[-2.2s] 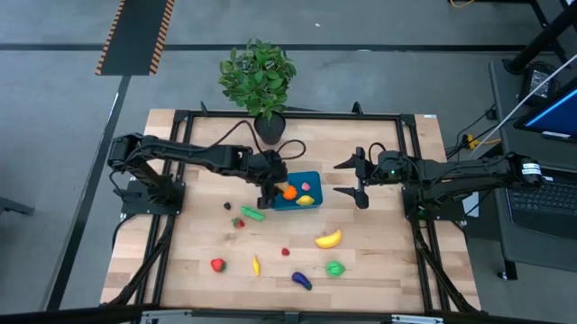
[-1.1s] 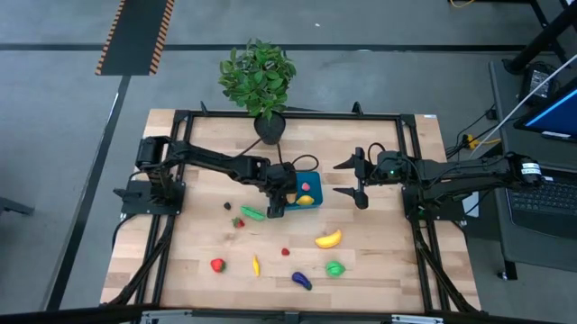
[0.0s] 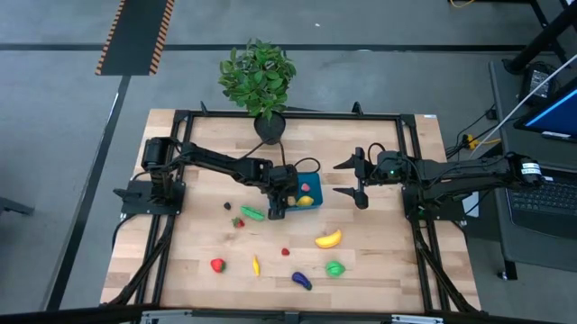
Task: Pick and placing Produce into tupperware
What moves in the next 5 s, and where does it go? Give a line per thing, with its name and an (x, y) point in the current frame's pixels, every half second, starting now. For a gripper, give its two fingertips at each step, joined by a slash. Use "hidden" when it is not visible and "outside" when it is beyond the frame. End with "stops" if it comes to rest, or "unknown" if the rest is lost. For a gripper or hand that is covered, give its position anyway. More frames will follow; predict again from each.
robot's left gripper: (290, 197)/(289, 208) (293, 192)/(291, 204) (287, 182)/(286, 196) (262, 172)/(266, 184) (245, 162)/(253, 171) (242, 163)/(250, 171) (241, 158)/(248, 165) (244, 165)/(250, 173) (243, 168)/(248, 175) (244, 170)/(249, 177) (244, 172)/(246, 176)

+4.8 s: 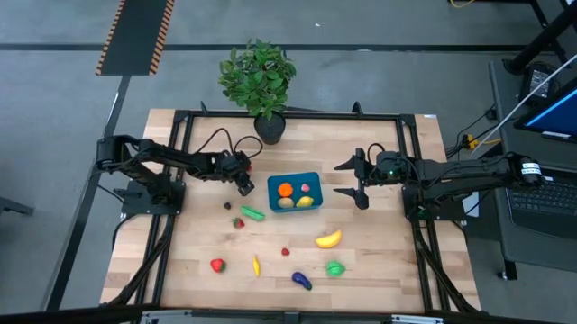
small red berry: (248, 168) (249, 166) (251, 165) (253, 162) (253, 165) (253, 173) (252, 184) (264, 181) (278, 179) hidden hidden
robot's left gripper: (243, 172)/(247, 177) (244, 173)/(245, 173) (248, 168)/(248, 168) (251, 162)/(251, 162) (256, 169)/(256, 169) (254, 173)/(254, 173) (255, 186)/(255, 186) (260, 181)/(260, 181) (279, 182)/(279, 182) (285, 182)/(285, 182) (297, 182)/(297, 182)

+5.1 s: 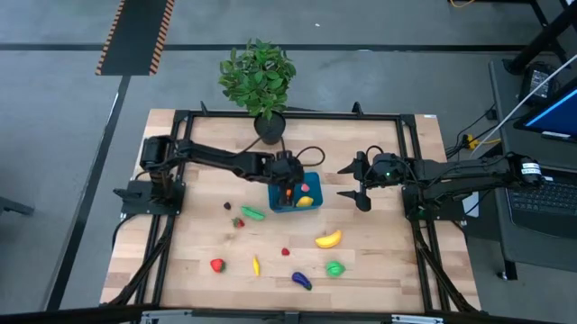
robot's left gripper: (296, 181)/(296, 181) (296, 180)/(296, 182) (297, 177)/(297, 183) (281, 179)/(283, 185) (265, 192)/(266, 196) (254, 196)/(255, 200) (250, 196)/(250, 202) (248, 201)/(248, 207) (246, 207)/(246, 211) stops
robot's right gripper: (337, 194)/(338, 174) (338, 194)/(338, 174) (338, 194)/(338, 174) (337, 194)/(337, 175) (337, 196)/(336, 177) (341, 209)/(338, 188) (336, 229)/(332, 207) (333, 246)/(331, 224) (329, 255)/(329, 234) stops

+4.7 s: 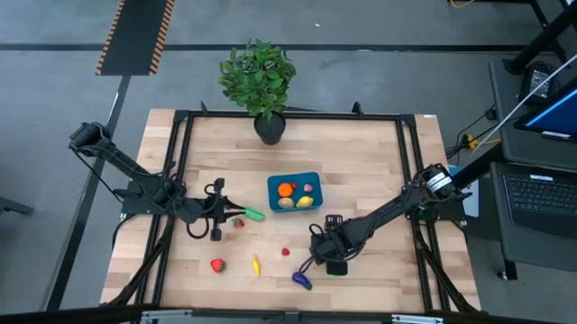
large yellow banana: hidden hidden hidden hidden hidden (351, 191) (352, 191) (354, 195) (346, 192) (333, 183) (320, 178)
robot's right gripper: (329, 255)/(329, 235) (328, 252)/(328, 238) (328, 249)/(328, 241) (328, 237)/(329, 229) (333, 212)/(334, 203) (344, 201)/(344, 192) (349, 200)/(348, 191) (354, 206)/(350, 197) (346, 204)/(343, 195) (330, 186)/(330, 177) (317, 187)/(316, 178)

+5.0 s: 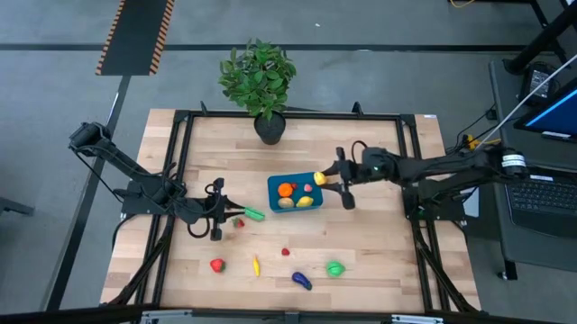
large yellow banana: (320, 178) (308, 181) (301, 183) (297, 186) (298, 187) (299, 188) (300, 191) stops
robot's left gripper: (245, 209)/(245, 212) (245, 208)/(245, 213) (244, 208)/(243, 213) (243, 209)/(243, 212) (243, 210)/(243, 211) (243, 210)/(243, 210) (243, 209)/(243, 211) (243, 208)/(243, 212) (242, 209)/(242, 213) (234, 223)/(233, 224) (231, 223)/(230, 225)
robot's right gripper: (317, 187)/(316, 178) (306, 189)/(304, 181) (299, 192)/(297, 185) (298, 194)/(296, 188) (301, 195)/(299, 188) (302, 197)/(300, 191) (302, 200)/(301, 193) (303, 200)/(303, 191) (297, 199)/(295, 190) (292, 201)/(289, 190) (301, 199)/(297, 188)

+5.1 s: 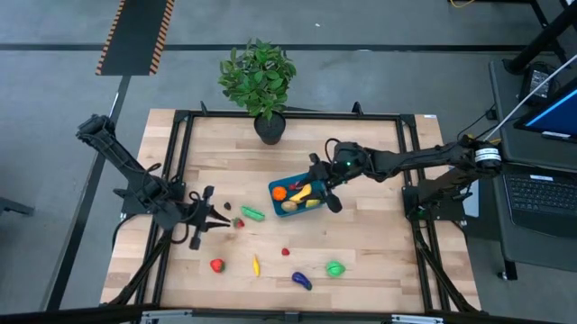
long green vegetable: (252, 213) (252, 213) (252, 213) (252, 213) (252, 213) (252, 213) (252, 213) hidden hidden (255, 207) (259, 202)
robot's left gripper: (231, 222)/(231, 224) (235, 206)/(233, 219) (234, 205)/(233, 220) (243, 199)/(242, 213) (252, 203)/(249, 217) (255, 206)/(251, 219) (254, 210)/(249, 222) (254, 210)/(252, 222) (253, 212)/(252, 218) (255, 209)/(254, 216) (265, 195)/(265, 204)
robot's right gripper: (301, 199)/(297, 188) (301, 200)/(296, 188) (301, 201)/(297, 189) (305, 203)/(301, 192) (310, 206)/(306, 195) stops

